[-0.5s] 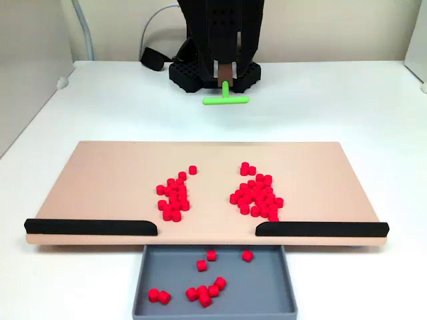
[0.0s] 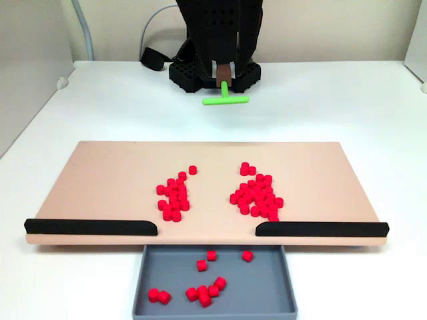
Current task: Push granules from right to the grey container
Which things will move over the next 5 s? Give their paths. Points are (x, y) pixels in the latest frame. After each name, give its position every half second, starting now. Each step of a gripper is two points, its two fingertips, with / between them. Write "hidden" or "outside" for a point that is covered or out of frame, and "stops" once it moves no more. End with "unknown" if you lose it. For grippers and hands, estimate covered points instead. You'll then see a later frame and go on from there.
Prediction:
green T-shaped pusher with brown handle: (225, 86) (225, 86) (225, 85) (224, 85) (222, 85) (197, 79) (142, 85) (104, 117) (92, 153) (99, 178) (107, 190)
gripper: (214, 72)/(222, 72) (214, 72)/(222, 72) (214, 71)/(222, 71) (214, 71)/(221, 71) (214, 71)/(222, 71) (191, 68)/(199, 67) (114, 72)/(121, 70) (74, 111)/(79, 108) (55, 145)/(60, 141) (68, 180)/(74, 175) (74, 188)/(80, 184)

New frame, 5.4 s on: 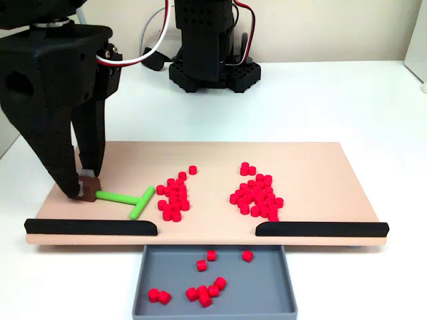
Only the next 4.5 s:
green T-shaped pusher with brown handle: (111, 196) (123, 199) (134, 202) (143, 208) (154, 204) (175, 159) (196, 113) (212, 77) (210, 76) (208, 75)
small pile of red granules: (175, 196) (178, 197) (181, 197) (185, 199) (189, 202) stops
gripper: (79, 197)/(84, 192) (93, 201)/(97, 196) (102, 204)/(106, 199) (110, 205)/(116, 200) (123, 206)/(131, 202) (143, 206)/(152, 203) (181, 129)/(192, 129) (204, 61)/(212, 62) (200, 60)/(208, 60) (201, 60)/(209, 60)

